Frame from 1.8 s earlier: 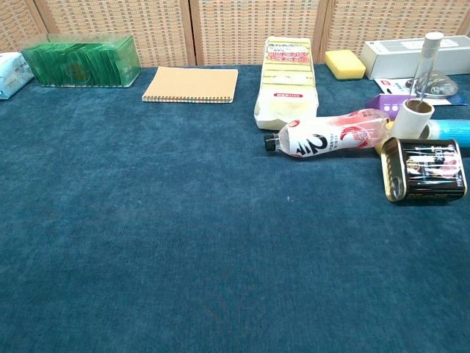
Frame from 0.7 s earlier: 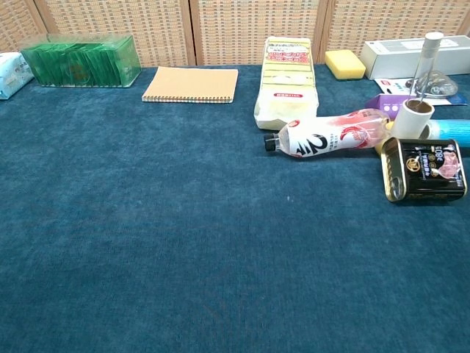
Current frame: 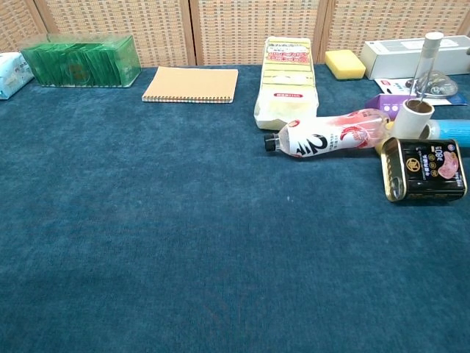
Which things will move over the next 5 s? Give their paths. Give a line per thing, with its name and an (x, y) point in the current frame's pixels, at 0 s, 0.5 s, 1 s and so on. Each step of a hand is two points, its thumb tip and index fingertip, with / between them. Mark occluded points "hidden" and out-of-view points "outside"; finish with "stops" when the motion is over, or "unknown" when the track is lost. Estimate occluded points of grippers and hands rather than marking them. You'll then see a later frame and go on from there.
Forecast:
clear test tube with white cap: (419, 88) (419, 88) (410, 92) (412, 91) (420, 91) (424, 92) (429, 90) (431, 90) (431, 86) (432, 76) (435, 60)
five-fingered robot hand: outside (433, 107)/(429, 65) (415, 111)/(412, 72) (406, 109)/(406, 74) (410, 101)/(414, 75) (411, 99)/(419, 77) (411, 91)/(426, 76) (411, 89)/(429, 76) (407, 82)/(428, 72) (406, 71)/(429, 64) (410, 47)/(434, 39)

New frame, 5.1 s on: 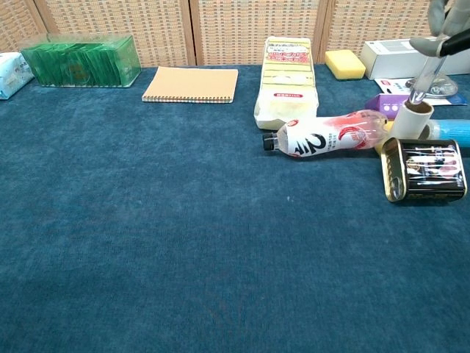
clear test tube with white cap: (436, 56) (440, 52) (458, 40) hidden hidden hidden hidden hidden hidden hidden (469, 81)
five-fingered robot hand: (410, 42)/(435, 34) (423, 25)/(449, 16) (441, 8)/(464, 4) outside outside outside outside outside outside outside outside

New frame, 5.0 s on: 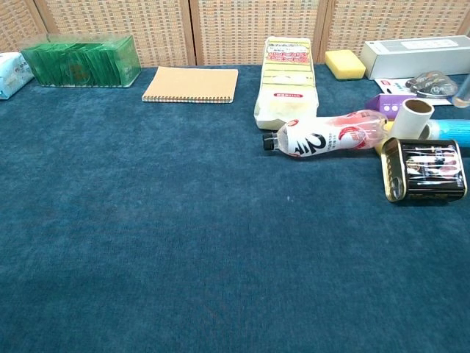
clear test tube with white cap: (469, 81) (449, 44) (446, 41) (439, 54) (428, 61) (421, 74) (417, 87) (414, 91) (416, 88) stops
five-fingered robot hand: outside (424, 2)/(450, 0) (422, 12)/(450, 1) (415, 30)/(441, 19) (401, 48)/(424, 38) (393, 67)/(415, 58) (390, 82)/(411, 73) (390, 86)/(392, 71) (397, 83)/(392, 62) (405, 95)/(393, 64) (413, 92)/(399, 55)

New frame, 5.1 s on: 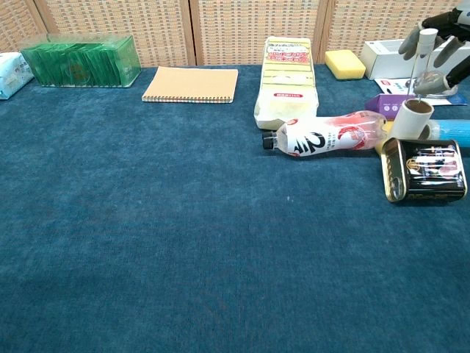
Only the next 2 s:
five-fingered robot hand: (414, 90)/(401, 52) (442, 82)/(430, 37) outside outside outside

